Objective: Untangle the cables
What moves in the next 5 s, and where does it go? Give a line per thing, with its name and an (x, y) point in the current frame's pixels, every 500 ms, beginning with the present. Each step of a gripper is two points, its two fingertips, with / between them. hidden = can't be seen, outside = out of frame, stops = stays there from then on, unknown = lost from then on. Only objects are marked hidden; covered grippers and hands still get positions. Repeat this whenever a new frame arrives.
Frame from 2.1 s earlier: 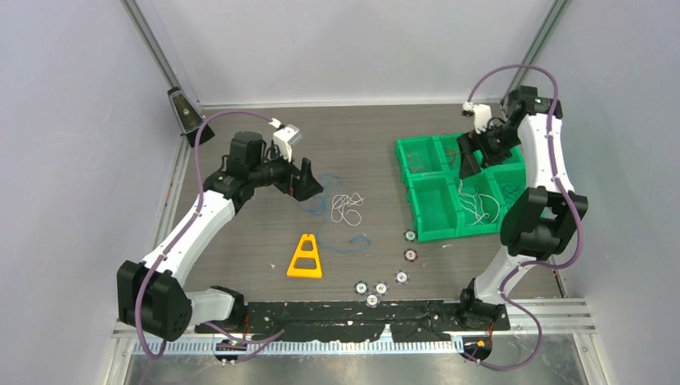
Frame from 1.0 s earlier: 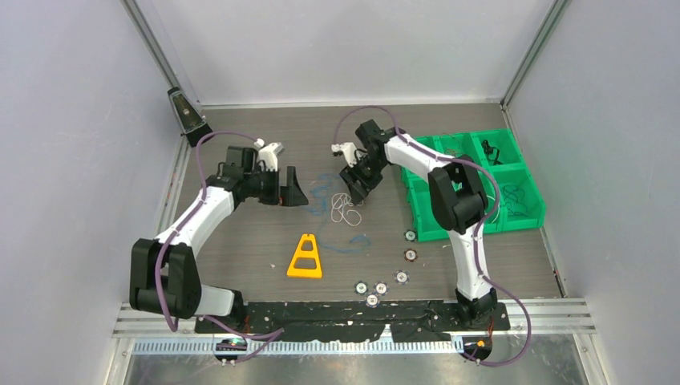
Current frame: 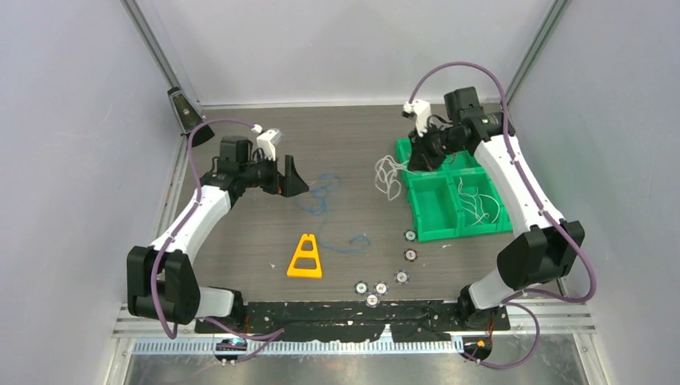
white cable: (390, 177) (435, 188) (474, 199) stops
blue cable: (320, 194) (320, 194) (320, 194) (320, 194) (318, 194) (313, 190) (325, 150) (352, 105) (357, 110) stops
blue cable: (340, 229) (340, 229) (340, 229) (340, 229) (340, 229) (340, 229) (338, 220) (338, 207) stops
robot's left gripper: (289, 182)/(308, 187) (288, 183)/(307, 189) (281, 188)/(303, 194) (271, 195)/(292, 191) (263, 182)/(286, 181) (255, 188)/(280, 188) (253, 182)/(278, 184) (254, 169)/(279, 173) (273, 164)/(294, 175) (340, 146)/(353, 173) (360, 180)/(366, 197)
robot's right gripper: (410, 167)/(410, 167) (486, 185)/(487, 184) (484, 185)/(503, 177) (399, 172)/(414, 158) (327, 188)/(345, 177) (324, 181)/(324, 180) (317, 106)/(317, 106) (348, 53)/(348, 52) (363, 48)/(363, 48) (346, 61)/(346, 61) (346, 59)/(346, 59)

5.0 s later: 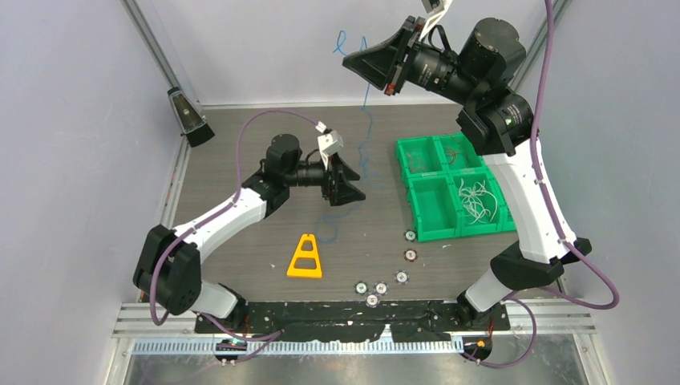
blue cable: (359, 108) (345, 103) (342, 119) (339, 151) (327, 184) (318, 181) (316, 169) (315, 161) (312, 152) (302, 139) (293, 128)
robot's left gripper: (361, 179)/(366, 195) (327, 162)/(342, 188) (342, 147)/(357, 164) (347, 172)/(347, 173) (331, 211)/(332, 211) (328, 160)/(328, 160) (327, 150)/(327, 149) (325, 132)/(325, 132) (319, 133)/(319, 134) (310, 116)/(310, 116) (305, 103)/(305, 103)
robot's right gripper: (346, 59)/(346, 59) (340, 60)/(340, 60) (336, 60)/(336, 60) (342, 57)/(342, 57) (344, 130)/(345, 129) (344, 156)/(354, 133) (332, 180)/(339, 151) (322, 169)/(322, 168) (327, 159)/(327, 158) (330, 197)/(336, 184) (309, 198)/(318, 170)

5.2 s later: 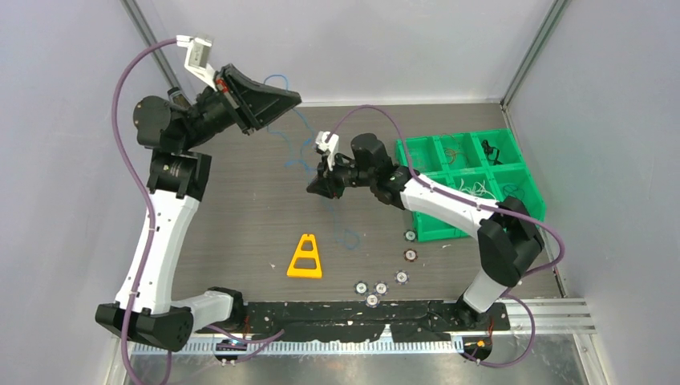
blue cable: (289, 123) (278, 113) (302, 117) (317, 124) (411, 154) (446, 174) (444, 185) (441, 196) (439, 207) (436, 212) (435, 216)
robot's left gripper: (298, 93)/(299, 94) (290, 80)/(290, 80) (307, 97)/(307, 98) (319, 116)/(319, 116) (407, 167)/(408, 167) (453, 194)/(454, 194) (439, 189)/(446, 199) (409, 178)/(419, 199) (373, 183)/(385, 200) (352, 163)/(366, 176) (349, 161)/(363, 174)
robot's right gripper: (308, 189)/(310, 186) (327, 216)/(338, 193) (299, 176)/(308, 148) (325, 156)/(326, 155) (424, 131)/(424, 130) (459, 164)/(459, 163) (454, 182)/(455, 182) (446, 195)/(446, 195) (450, 214)/(450, 214) (420, 215)/(420, 215) (431, 204)/(435, 203)

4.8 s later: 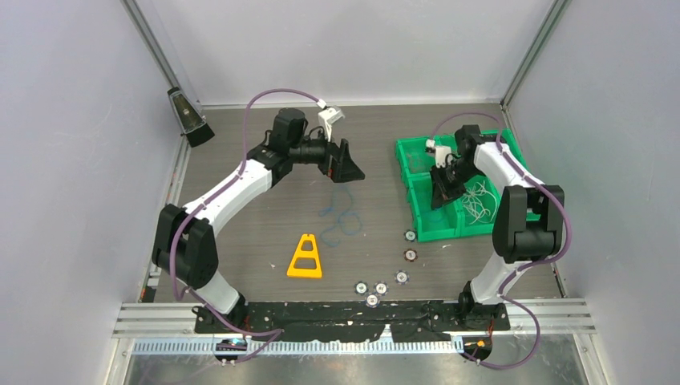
blue cable: (340, 217) (340, 217) (340, 217) (340, 217) (340, 217) (347, 220) (348, 202) (364, 192) (394, 197) (425, 201) (436, 200)
robot's left gripper: (350, 161)/(364, 175) (343, 166)/(358, 178) (305, 185)/(323, 190) (267, 184)/(289, 186) (258, 184)/(281, 188) (257, 185)/(280, 190) (276, 180)/(296, 195) (321, 170)/(333, 201) (329, 182)/(340, 206) stops
robot's right gripper: (432, 208)/(433, 208) (425, 195)/(438, 192) (373, 202)/(389, 182) (334, 220)/(357, 209) (330, 220)/(349, 211) (341, 221)/(342, 221) (345, 189)/(345, 189) (356, 188)/(357, 188) (441, 193)/(442, 193) (439, 203)/(440, 204) (436, 177)/(436, 177)

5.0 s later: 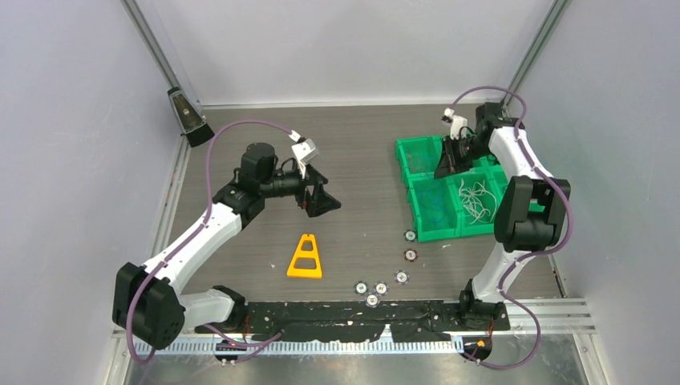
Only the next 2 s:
robot's left gripper: (329, 182)/(341, 204) (327, 183)/(340, 204) (322, 181)/(336, 205) (299, 182)/(319, 203) (246, 189)/(274, 193)
robot's right gripper: (435, 177)/(435, 177) (433, 197)/(434, 197) (429, 196)/(439, 188) (430, 168)/(455, 152) (396, 160)/(419, 146)

